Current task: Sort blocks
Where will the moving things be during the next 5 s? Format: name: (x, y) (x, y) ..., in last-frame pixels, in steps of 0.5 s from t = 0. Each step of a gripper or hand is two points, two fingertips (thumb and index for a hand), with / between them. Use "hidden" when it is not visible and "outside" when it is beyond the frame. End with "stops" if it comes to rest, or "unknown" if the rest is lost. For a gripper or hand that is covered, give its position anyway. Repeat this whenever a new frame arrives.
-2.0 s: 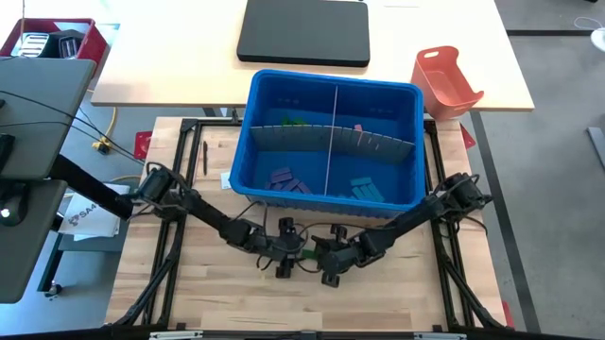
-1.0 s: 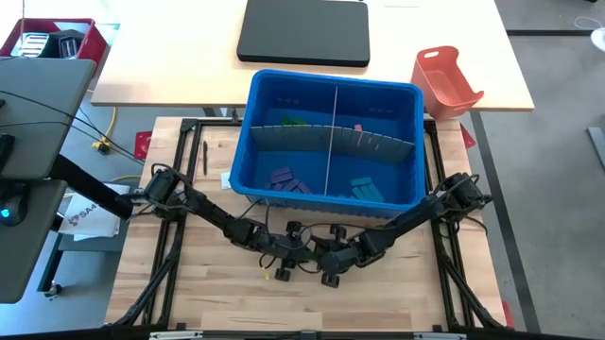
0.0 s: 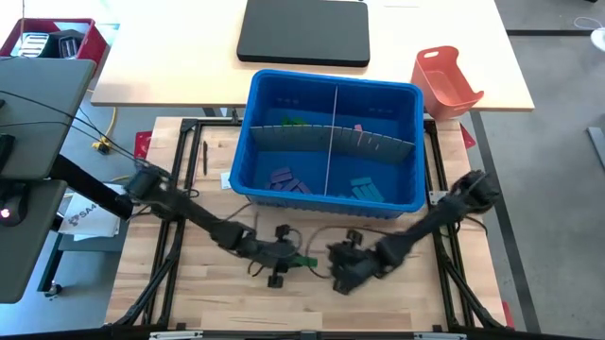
green block: (306, 262) (303, 186) (302, 97) (306, 115) (312, 120) stops
robot's left gripper: (303, 258)/(302, 265) (302, 170)/(304, 178) (290, 95)/(293, 99) (290, 109)/(294, 112) (293, 123)/(298, 125) (293, 122)/(302, 125) (289, 103)/(301, 107) (271, 92)/(281, 103) (229, 110)/(243, 120) (245, 99)/(261, 107) (247, 104)/(263, 110)
robot's right gripper: (327, 268)/(331, 256) (343, 267)/(348, 254) (340, 259)/(345, 246) (339, 259)/(345, 246) (339, 260)/(344, 247) (339, 260)/(344, 247) (339, 260)/(344, 247) (337, 254)/(343, 242) (352, 154)/(363, 143) (403, 114)/(425, 107) (406, 131)/(426, 128)

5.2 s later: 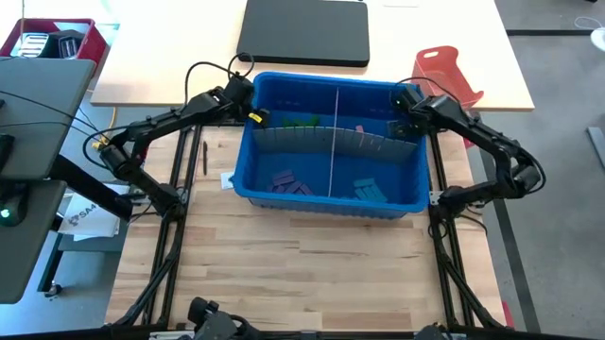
green block: (315, 123) (307, 116) (287, 105) (279, 106) (276, 109) stops
blue plastic bin: (332, 144) (326, 134) (307, 119) (300, 119) (297, 121) stops
salmon plastic basket: (446, 83) (446, 83) (446, 83) (446, 83) (446, 83) (446, 83) (446, 83) (446, 83) (448, 72) (411, 67) (348, 73)
short gray divider: (334, 143) (326, 134) (307, 117) (300, 116) (297, 118) stops
long gray divider: (334, 143) (326, 133) (307, 117) (299, 116) stops
hand on the left: outside outside (188, 313)/(168, 308) (185, 303)/(164, 298) (179, 293)/(156, 288) (170, 296)/(149, 288) outside outside outside outside outside
hand on the right: outside outside (375, 323)/(395, 318) (378, 320)/(398, 313) (389, 312)/(409, 302) (427, 292)/(446, 283) (448, 277)/(469, 272) (450, 283)/(470, 278) (454, 290)/(472, 284) outside outside
robot's left gripper: (249, 108)/(264, 114) (242, 102)/(255, 107) (219, 79)/(232, 83) (207, 69)/(222, 73) (196, 53)/(218, 59) (199, 29)/(221, 39) (230, 55)/(247, 72) (243, 73)/(258, 90) (244, 79)/(258, 96) (243, 80)/(255, 102) (233, 128)/(243, 153)
robot's right gripper: (401, 134)/(419, 132) (391, 117)/(401, 117) (366, 94)/(376, 95) (359, 85)/(371, 84) (362, 72)/(378, 67) (409, 52)/(426, 48) (418, 81)/(433, 76) (419, 90)/(432, 87) (427, 86)/(428, 86) (408, 48)/(408, 48) (351, 119)/(351, 119)

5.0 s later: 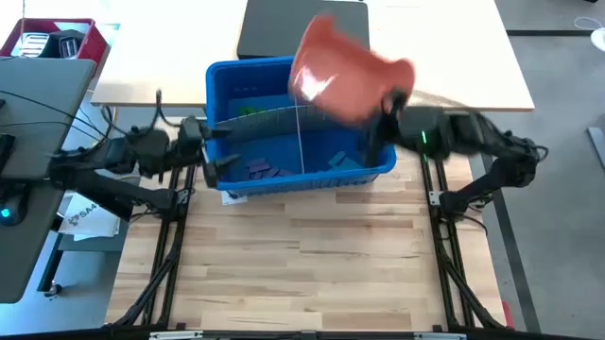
salmon plastic basket: (348, 73) (321, 235) (337, 251) (348, 257) stops
robot's left gripper: (233, 128)/(243, 153) (235, 174)/(248, 202) (245, 200)/(256, 226) (249, 208)/(259, 234) (259, 171)/(271, 196) (280, 118)/(294, 139) (244, 136)/(260, 156) (229, 165)/(247, 181) stops
robot's right gripper: (351, 119)/(351, 119) (341, 265)/(341, 265) (352, 278)/(352, 278) (362, 290)/(362, 283) (352, 267)/(352, 255) (333, 202)/(338, 192) (297, 145)/(306, 129) (295, 128)/(306, 118) (292, 137)/(302, 129) (301, 130)/(302, 129) (304, 117)/(304, 117)

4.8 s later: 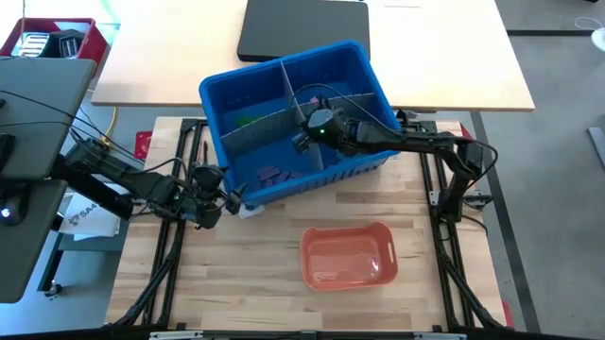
short gray divider: (302, 117) (304, 105) (288, 121) (285, 154) (286, 184) (283, 191) (261, 232) (229, 278) (218, 281) (232, 277) (239, 275)
robot's left gripper: (229, 166)/(247, 182) (229, 164)/(247, 180) (237, 171)/(252, 193) (245, 195)/(246, 231) (266, 169)/(266, 200) (267, 177)/(267, 185) (240, 224)/(240, 224) (193, 274)/(193, 274) (194, 276)/(194, 276) (207, 264)/(207, 265) (207, 249)/(212, 255)
robot's right gripper: (303, 122)/(304, 122) (307, 104)/(307, 104) (320, 116)/(320, 116) (326, 174)/(326, 174) (317, 184)/(317, 184) (318, 185)/(318, 184) (344, 200)/(345, 194) (356, 216)/(357, 209) stops

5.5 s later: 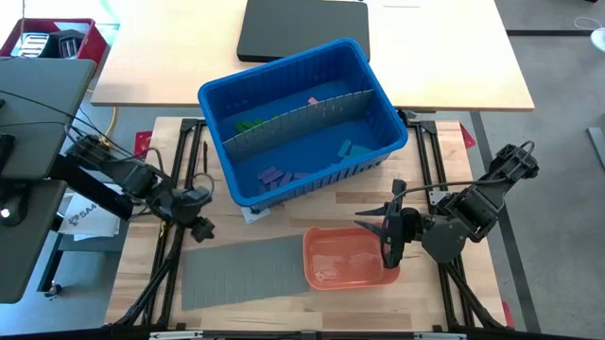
long gray divider: (299, 123) (299, 123) (299, 123) (299, 123) (294, 103) (284, 108) (244, 219) (202, 266) (210, 271) (228, 271) (243, 259)
robot's left gripper: (206, 230)/(213, 237) (254, 177)/(257, 189) (252, 114)/(261, 127) (262, 124)/(269, 135) (258, 114)/(259, 114) (230, 142)/(230, 142) (198, 253)/(198, 253) (178, 283)/(178, 283) (183, 296)/(183, 296) (194, 303)/(194, 303) (215, 274)/(215, 274)
robot's right gripper: (355, 220)/(356, 214) (352, 196)/(354, 190) (356, 217)/(358, 210) (363, 234)/(364, 227) (364, 242)/(365, 235) stops

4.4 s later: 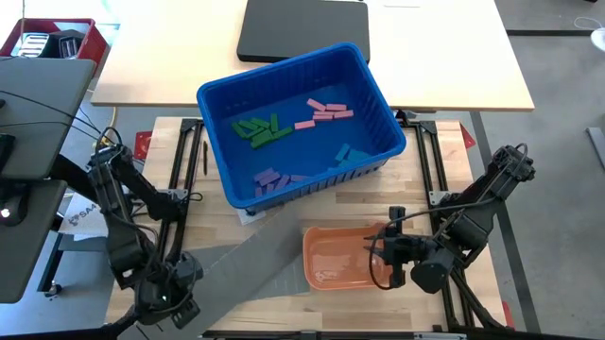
salmon plastic basket: (352, 256) (355, 257) (358, 259) (369, 272) (371, 277) (373, 282) (372, 279) (329, 235) (320, 223) stops
long gray divider: (225, 273) (240, 263) (256, 244) (266, 263) stops
robot's left gripper: (192, 308)/(192, 308) (210, 280)/(210, 280) (233, 252)/(234, 254) (222, 242)/(224, 251) (243, 204)/(245, 215) (261, 212)/(265, 224) (274, 213)/(277, 225) (275, 213)/(277, 228) (268, 216)/(271, 230) (265, 221)/(268, 235) (268, 171)/(272, 182)
robot's right gripper: (364, 246)/(364, 239) (364, 245)/(364, 238) (362, 243)/(362, 236) (356, 235)/(356, 228) (348, 255)/(343, 239) (377, 331)/(367, 315) (368, 312)/(365, 305) (334, 268)/(334, 268) (323, 254)/(323, 254) (318, 256)/(315, 247) (313, 189)/(309, 176)

